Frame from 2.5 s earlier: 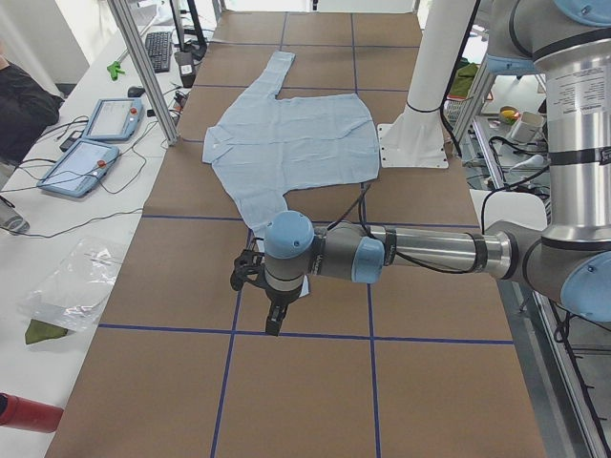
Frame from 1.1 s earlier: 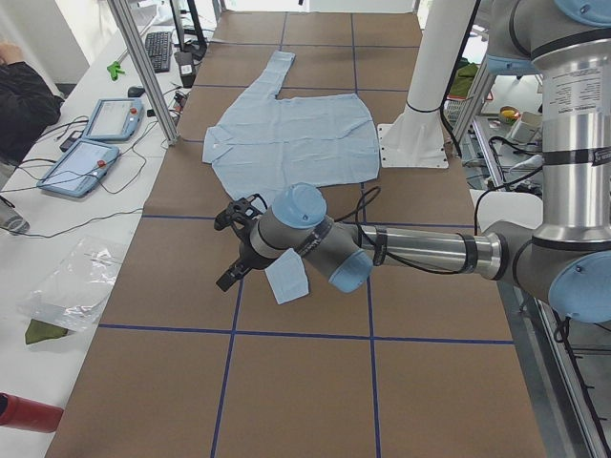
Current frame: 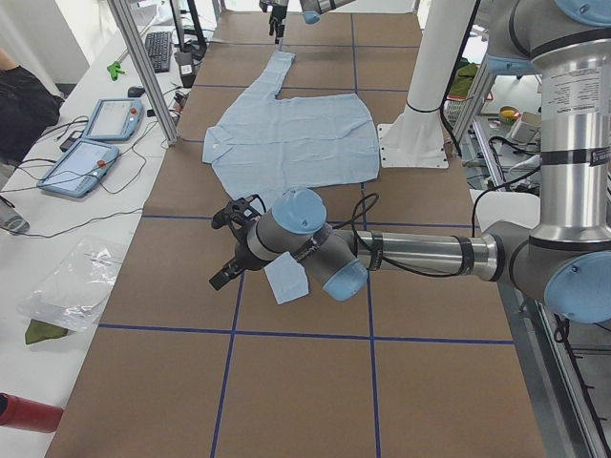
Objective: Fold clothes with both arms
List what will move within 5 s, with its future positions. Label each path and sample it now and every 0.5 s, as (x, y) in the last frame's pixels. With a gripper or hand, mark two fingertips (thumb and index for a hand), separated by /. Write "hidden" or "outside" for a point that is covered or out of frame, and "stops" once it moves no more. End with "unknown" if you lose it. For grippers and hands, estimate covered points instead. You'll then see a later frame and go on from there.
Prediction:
person's hand: (3, 52)/(0, 47) (2, 58)/(0, 52) (3, 56)/(0, 49) (4, 54)/(0, 47) (3, 56)/(0, 50) (2, 58)/(0, 53) (19, 64)/(18, 59) (61, 76)/(63, 70) (98, 87)/(103, 80) (110, 91)/(117, 85) (121, 95)/(131, 90)
robot's right gripper: (277, 44)/(271, 36) (279, 48)/(273, 41) (281, 50)/(276, 43) (281, 54)/(277, 48) (280, 55)/(277, 50) (277, 52)/(277, 52) (266, 44)/(266, 44) (256, 50)/(256, 50) (246, 77)/(246, 77) (235, 102)/(235, 102) (247, 121)/(247, 120)

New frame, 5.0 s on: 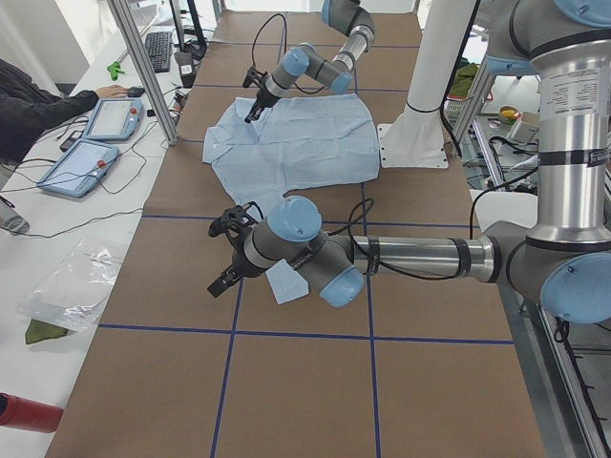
robot's left gripper: (215, 290)/(242, 268) (214, 289)/(241, 267) (214, 289)/(241, 267) (215, 287)/(240, 264) (227, 279)/(250, 257) (254, 275)/(271, 251) (274, 279)/(287, 254) (288, 284)/(299, 260) (296, 292)/(305, 272) (299, 294)/(306, 278) (304, 295)/(310, 281)
robot's right gripper: (247, 122)/(247, 122) (250, 129)/(250, 129) (240, 137)/(243, 129) (230, 125)/(237, 112) (234, 78)/(237, 67) (252, 28)/(249, 19) (264, 17)/(260, 9) stops

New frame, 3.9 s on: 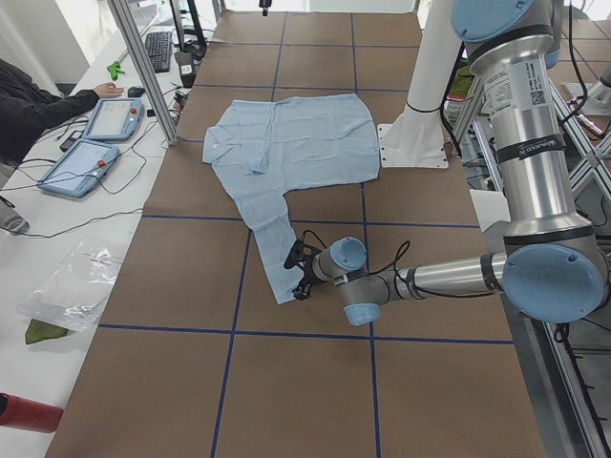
robot's left gripper: (295, 291)/(304, 270) (299, 294)/(306, 278) (303, 294)/(309, 280) (307, 294)/(312, 284) (309, 287)/(309, 287) (308, 274)/(308, 274) (289, 224)/(289, 224) (267, 173)/(267, 173) (260, 129)/(260, 129) (259, 115)/(259, 115) (263, 110)/(263, 110)

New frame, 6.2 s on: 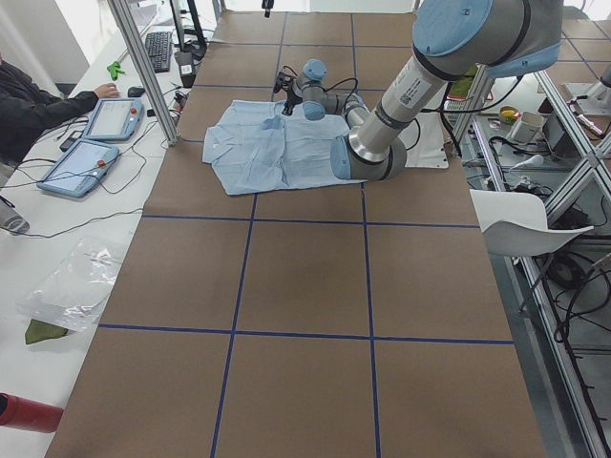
robot's left gripper: (284, 113)/(285, 108) (283, 117)/(290, 101) (290, 121)/(298, 105) (307, 131)/(316, 113) (338, 158)/(341, 139) (367, 174)/(367, 157) (375, 180)/(374, 169) stops
robot's right gripper: (267, 18)/(264, 10) (266, 24)/(264, 16) (273, 47)/(273, 40) (305, 63)/(305, 56) (328, 75)/(328, 68) (334, 79)/(334, 72) stops

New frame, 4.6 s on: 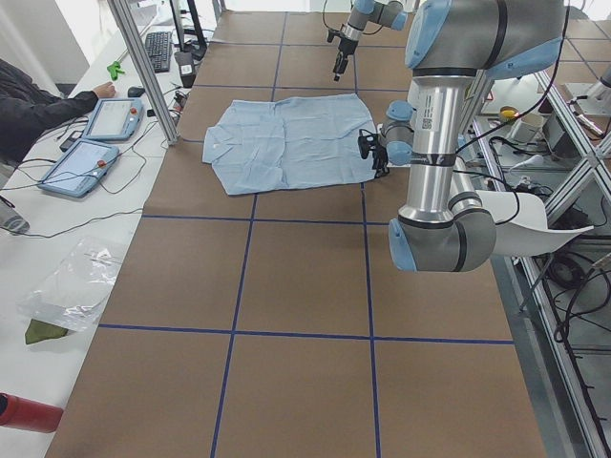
robot's left gripper: (376, 178)/(374, 169) (375, 179)/(373, 171) (374, 176)/(374, 176) (374, 173)/(374, 173) (374, 173)/(374, 172) (372, 172)/(372, 172) (373, 171)/(373, 171) (373, 170)/(372, 170) (373, 168)/(373, 168) (374, 147)/(374, 147) (384, 114)/(384, 114)
robot's right gripper: (336, 81)/(334, 73) (336, 81)/(334, 73) (336, 81)/(334, 73) (338, 83)/(339, 75) (347, 87)/(348, 80) (349, 92)/(349, 87) (350, 98)/(351, 93) (352, 99)/(352, 95) (353, 97)/(353, 97) (357, 85)/(357, 85) (365, 60)/(365, 60)

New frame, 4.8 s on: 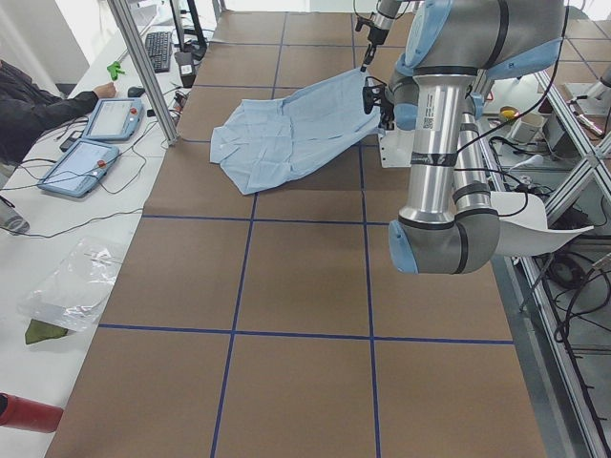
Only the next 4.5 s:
light blue long-sleeved shirt: (294, 133) (296, 137) (296, 141) (286, 145) (280, 146) (277, 145) stops
robot's left gripper: (380, 129)/(380, 128) (380, 110)/(380, 110) (341, 124)/(341, 124) (301, 130)/(301, 130) (267, 145)/(267, 145) (250, 173)/(250, 173) (239, 179)/(239, 179) (241, 181)/(246, 171) (266, 184)/(272, 165) (298, 187)/(301, 168)
robot's right gripper: (362, 72)/(362, 72) (363, 55)/(363, 55) (337, 64)/(337, 64) (295, 66)/(296, 66) (265, 76)/(265, 76) (256, 91)/(256, 91) (255, 90)/(255, 90) (252, 91)/(254, 85) (251, 91)/(255, 79) (252, 91)/(255, 79)

